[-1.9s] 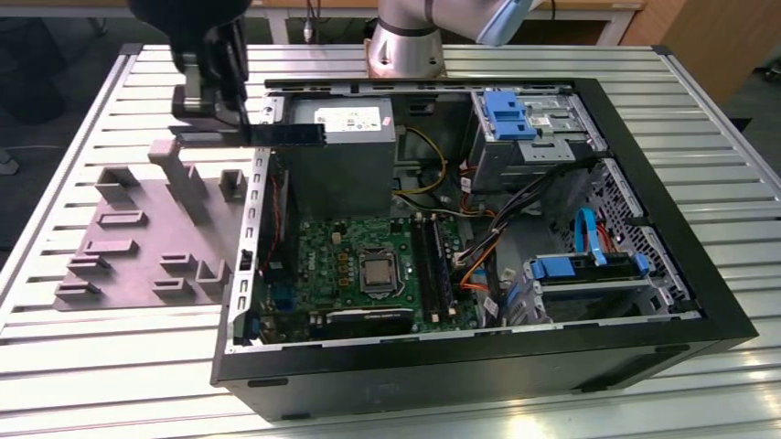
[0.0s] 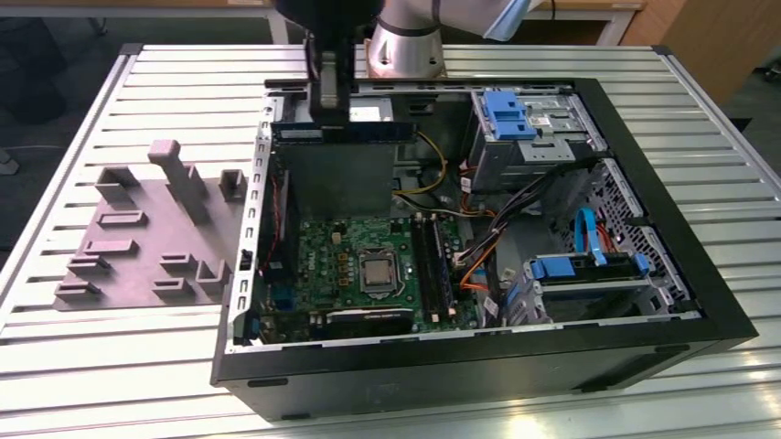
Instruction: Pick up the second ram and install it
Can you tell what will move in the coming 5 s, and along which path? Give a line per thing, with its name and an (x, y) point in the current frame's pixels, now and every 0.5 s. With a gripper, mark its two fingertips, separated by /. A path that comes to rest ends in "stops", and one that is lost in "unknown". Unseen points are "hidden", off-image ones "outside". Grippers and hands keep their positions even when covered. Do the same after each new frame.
dark blue RAM stick: (344, 133) (370, 132) (386, 131) (394, 131) (395, 132) (395, 132) (396, 133) (397, 135) (397, 137) stops
gripper: (337, 143)/(337, 146) (362, 142)/(362, 146) (381, 142)/(381, 145) (385, 142)/(385, 145) (385, 142)/(385, 145) (385, 142)/(385, 145) (386, 143)/(386, 146) stops

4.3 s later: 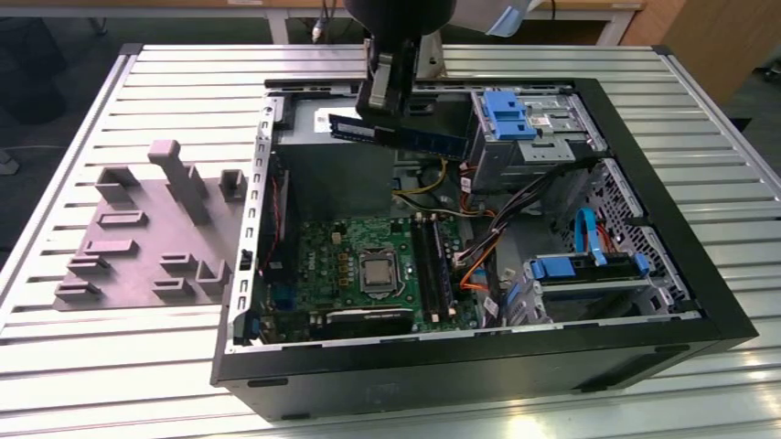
dark blue RAM stick: (398, 138) (399, 140) (400, 141) (401, 144) (402, 146) (402, 149) (403, 151) (403, 154) stops
gripper: (388, 145)/(387, 148) (389, 147)/(388, 149) (390, 148)/(389, 151) (391, 149)/(389, 152) (392, 151)/(390, 153) (393, 152)/(390, 155) (393, 154)/(390, 156) (394, 156)/(391, 158) stops

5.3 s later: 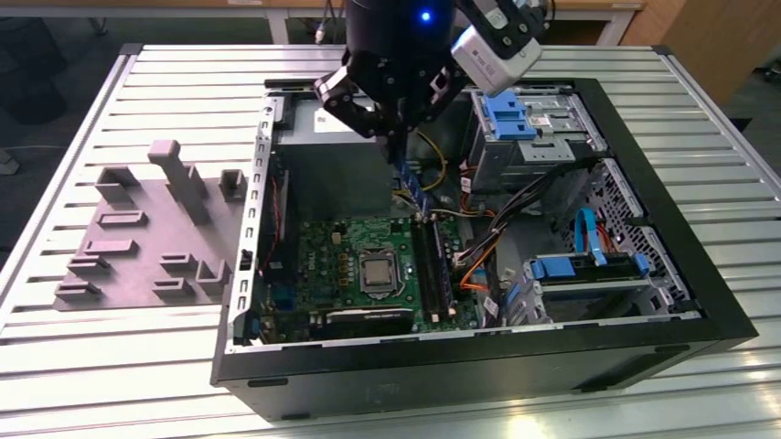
dark blue RAM stick: (400, 160) (399, 161) (398, 162) (396, 163) (395, 163) (395, 163) (396, 165) (398, 169) (407, 175) (410, 180) (411, 186)
gripper: (396, 162)/(392, 163) (396, 164)/(392, 165) (396, 166)/(392, 167) (396, 168)/(392, 168) (396, 170)/(393, 170) (396, 170)/(393, 170) (396, 170)/(393, 170) (398, 174)/(394, 174) (407, 179)/(404, 179) (413, 184)/(410, 184) (413, 189)/(409, 190)

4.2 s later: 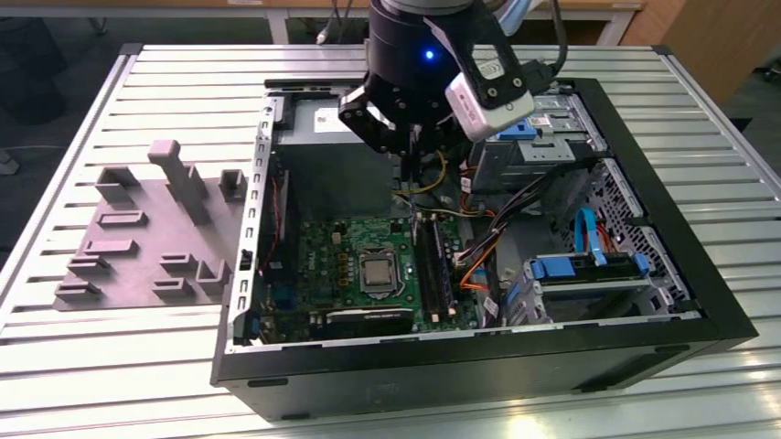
dark blue RAM stick: (410, 177) (411, 182) (411, 188) (411, 192) (411, 193) (411, 193) (410, 196) (409, 200) stops
gripper: (411, 181)/(407, 181) (413, 186)/(409, 186) (412, 192)/(409, 192) (412, 193)/(409, 193) (412, 193)/(409, 193) (412, 193)/(409, 193) (412, 196)/(408, 196) stops

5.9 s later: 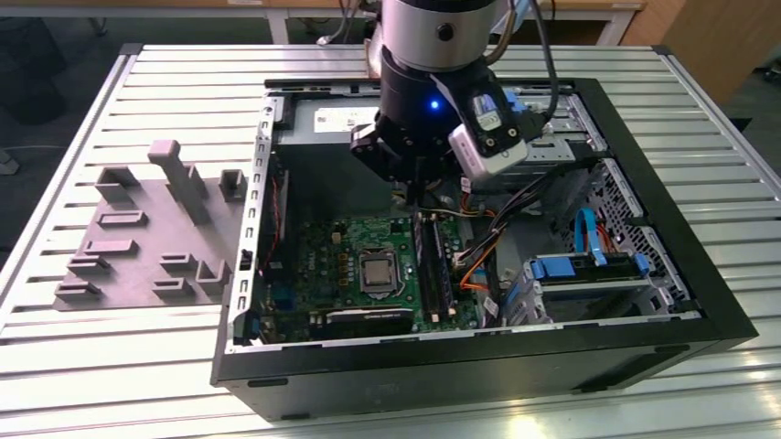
dark blue RAM stick: (415, 206) (415, 210) (415, 214) (415, 217) (417, 221) (420, 226) (421, 228) (422, 231) (424, 234) (426, 238) (427, 240)
gripper: (417, 204)/(413, 204) (416, 208)/(413, 208) (415, 213)/(412, 213) (415, 215)/(412, 215) (417, 218)/(414, 218) (420, 222)/(416, 222) (419, 226)/(416, 226) (419, 226)/(416, 226) (422, 228)/(419, 228) (424, 232)/(421, 233) (424, 235)/(421, 236)

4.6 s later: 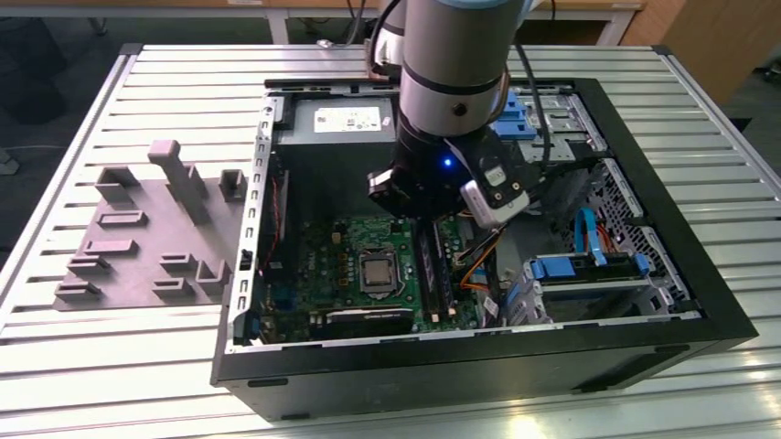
dark blue RAM stick: (426, 239) (427, 241) (427, 241) (427, 241) (428, 243) (429, 245) (429, 248) (430, 250) (431, 253) stops
gripper: (424, 234)/(421, 234) (424, 236)/(421, 236) (424, 236)/(421, 236) (424, 236)/(421, 237) (428, 237)/(425, 237) (429, 239)/(426, 239) (429, 243)/(426, 244) (429, 244)/(426, 244) (429, 245)/(426, 246) stops

